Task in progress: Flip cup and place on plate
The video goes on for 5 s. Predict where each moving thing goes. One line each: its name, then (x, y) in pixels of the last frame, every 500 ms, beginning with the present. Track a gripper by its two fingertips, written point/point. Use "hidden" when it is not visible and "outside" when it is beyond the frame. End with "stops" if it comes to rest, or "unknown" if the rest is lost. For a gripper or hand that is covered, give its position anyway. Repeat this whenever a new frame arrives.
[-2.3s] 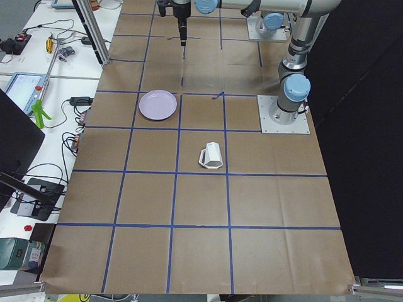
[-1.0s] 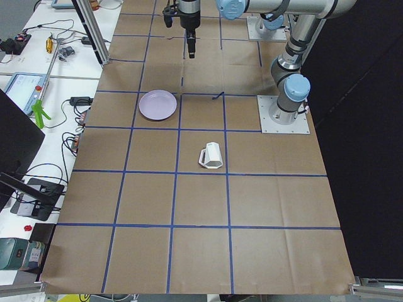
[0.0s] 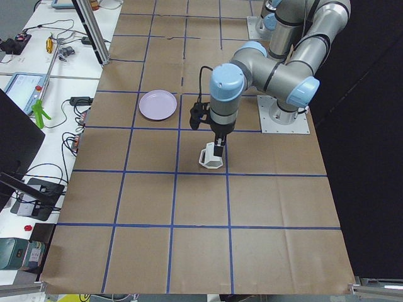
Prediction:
white faceted cup: (212, 155) (212, 155) (212, 155) (212, 155) (212, 155) (211, 155) (211, 155) (212, 146) (213, 137) hidden hidden
black two-finger gripper: (218, 156)/(218, 154) (218, 167)/(218, 161) (217, 177)/(217, 168) (218, 173)/(218, 162) (218, 167)/(218, 155) (217, 161)/(217, 152) (215, 155)/(215, 152) (216, 146)/(215, 142) (216, 136)/(216, 133) (210, 122)/(209, 119) (194, 101)/(194, 98)

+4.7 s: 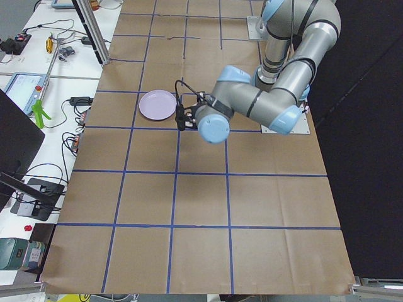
white faceted cup: hidden hidden (154, 65) (152, 71) (151, 80) (152, 89) (154, 99) stops
black two-finger gripper: (205, 114)/(205, 111) (185, 91)/(185, 88) (166, 68)/(166, 65) (155, 63)/(155, 60) (154, 72)/(154, 70) (154, 82)/(154, 79) (154, 92)/(154, 89) (160, 82)/(160, 76) (168, 66)/(168, 59) (174, 57)/(174, 50) (181, 48)/(181, 41)

